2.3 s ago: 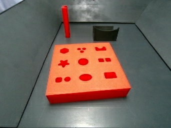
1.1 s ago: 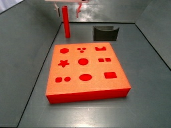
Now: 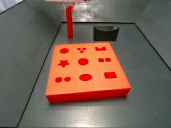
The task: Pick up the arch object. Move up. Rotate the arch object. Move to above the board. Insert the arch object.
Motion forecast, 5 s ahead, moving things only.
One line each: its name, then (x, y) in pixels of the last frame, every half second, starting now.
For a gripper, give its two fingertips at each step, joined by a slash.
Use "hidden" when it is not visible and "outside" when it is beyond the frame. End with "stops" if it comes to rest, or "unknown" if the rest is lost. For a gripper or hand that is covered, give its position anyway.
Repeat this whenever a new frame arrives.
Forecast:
red arch peg: (69, 22) (69, 16) (74, 7) (75, 2) (75, 14) (76, 24) stops
gripper: (73, 17)/(66, 17) (72, 10)/(65, 9) outside outside (79, 8)/(71, 8) (83, 19)/(69, 19) (85, 9)/(67, 9) (84, 1)/(66, 0) (83, 2)/outside (81, 2)/outside (78, 3)/outside

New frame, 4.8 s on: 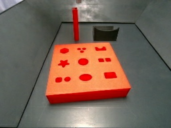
red arch peg: (76, 24) (76, 24) (76, 24) (76, 23) (76, 17) (75, 5) (76, 2) (78, 1) (80, 1) (82, 1) (84, 1)
gripper: (79, 3)/outside (76, 3)/outside (74, 5)/(75, 0) (75, 18)/(76, 12) (76, 14)/(76, 11) outside outside outside outside outside outside

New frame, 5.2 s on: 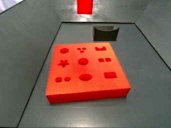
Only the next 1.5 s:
red arch peg: (85, 1) (93, 7) (101, 14) (106, 18)
gripper: outside outside (113, 4)/(101, 5) (110, 16)/(99, 17)

